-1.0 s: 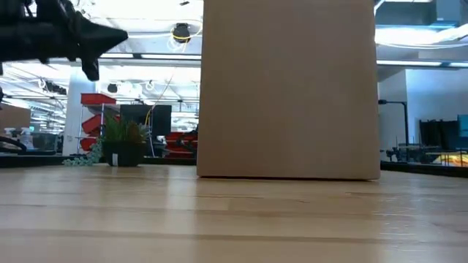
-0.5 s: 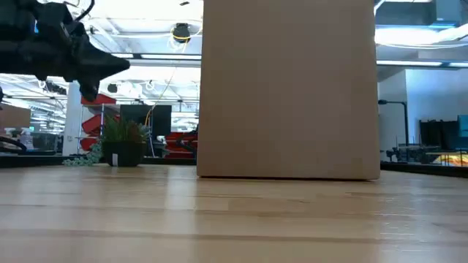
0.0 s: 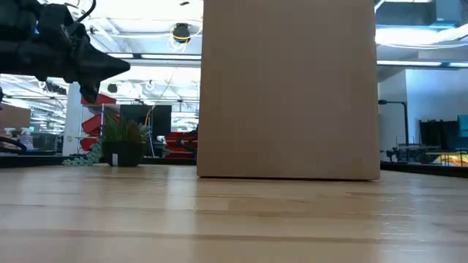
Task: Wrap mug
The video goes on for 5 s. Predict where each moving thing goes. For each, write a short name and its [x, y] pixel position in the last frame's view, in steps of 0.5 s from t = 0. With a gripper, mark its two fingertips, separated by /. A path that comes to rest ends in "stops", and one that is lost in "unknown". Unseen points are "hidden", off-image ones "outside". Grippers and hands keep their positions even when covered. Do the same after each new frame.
brown cardboard box: [288, 86] [291, 88] [265, 91] [260, 92] [239, 94] [234, 96] [241, 98] [247, 99] [254, 100] [259, 102] [259, 102]
right gripper: outside outside [282, 62]/[276, 73] [276, 62]/[271, 73] [257, 59]/[253, 69] [254, 56]/[250, 66] [260, 57]/[256, 66] [260, 35]/[257, 44] [270, 38]/[267, 44] [276, 39]/[272, 44] outside

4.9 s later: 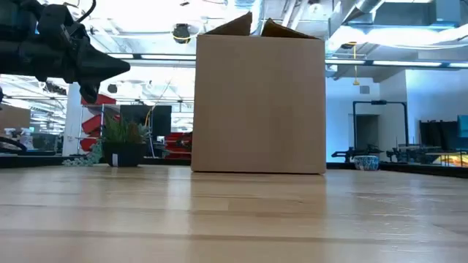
left gripper: [130, 67]/[91, 103] [130, 67]/[91, 103] [130, 68]/[91, 103] [130, 68]/[91, 104] [130, 68]/[91, 104] [130, 68]/[91, 104] [130, 68]/[91, 104] [130, 68]/[91, 104] [129, 64]/[92, 101] [125, 60]/[93, 97] [121, 56]/[94, 92]
right gripper: outside [399, 0]/[408, 44] [388, 19]/[403, 68] [378, 56]/[406, 100] [377, 90]/[417, 122] [373, 90]/[408, 114] stops

